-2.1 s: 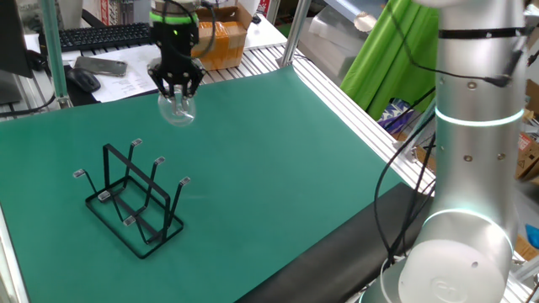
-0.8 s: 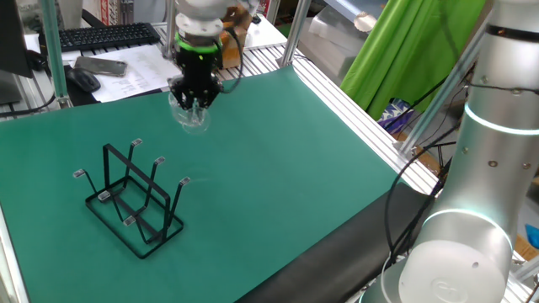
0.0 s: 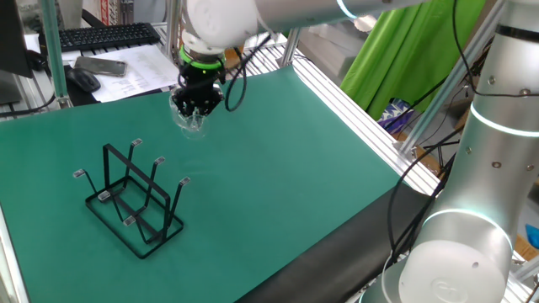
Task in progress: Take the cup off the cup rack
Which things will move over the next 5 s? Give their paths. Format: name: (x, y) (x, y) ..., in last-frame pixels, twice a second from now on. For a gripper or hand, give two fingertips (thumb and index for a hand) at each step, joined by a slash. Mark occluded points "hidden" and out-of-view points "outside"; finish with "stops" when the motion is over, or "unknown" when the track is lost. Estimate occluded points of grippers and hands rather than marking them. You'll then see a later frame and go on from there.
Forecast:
gripper: (190, 123)/(194, 123) (187, 127)/(190, 127) stops

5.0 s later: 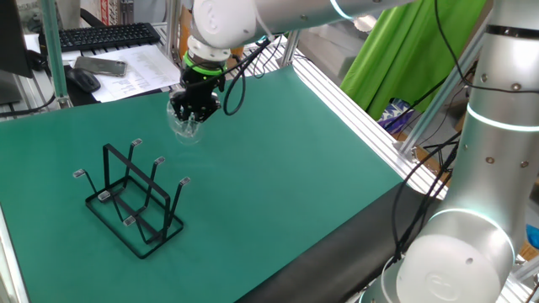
clear stemmed glass: (184, 119) (184, 117) (186, 118) (187, 119) (186, 123) (184, 125) (183, 128) stops
gripper: (185, 129)/(189, 129) (185, 128)/(189, 128) (188, 126)/(191, 126) (188, 127)/(191, 127) (185, 132)/(189, 132) (184, 135)/(188, 135) (184, 137)/(188, 138) stops

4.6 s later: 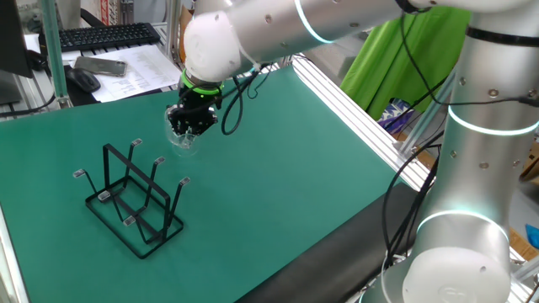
clear stemmed glass: (181, 130) (183, 131) (181, 131) (181, 132) (181, 133) (180, 135) (179, 135) (178, 135) (178, 136) (175, 146) (175, 146)

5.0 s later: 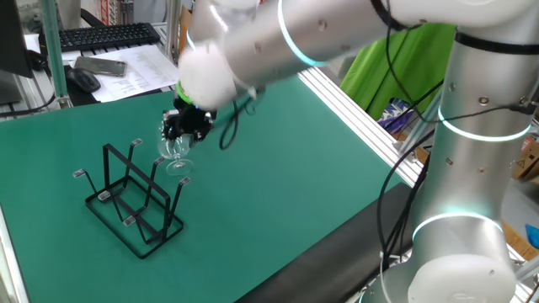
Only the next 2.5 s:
human hand: outside outside outside outside (55, 28)/(63, 24) (111, 30)/(122, 30)
gripper: (172, 143)/(188, 144) (171, 141)/(183, 141) (172, 137)/(172, 137) (170, 133)/(170, 133) (175, 124)/(175, 124) (180, 119)/(180, 119)

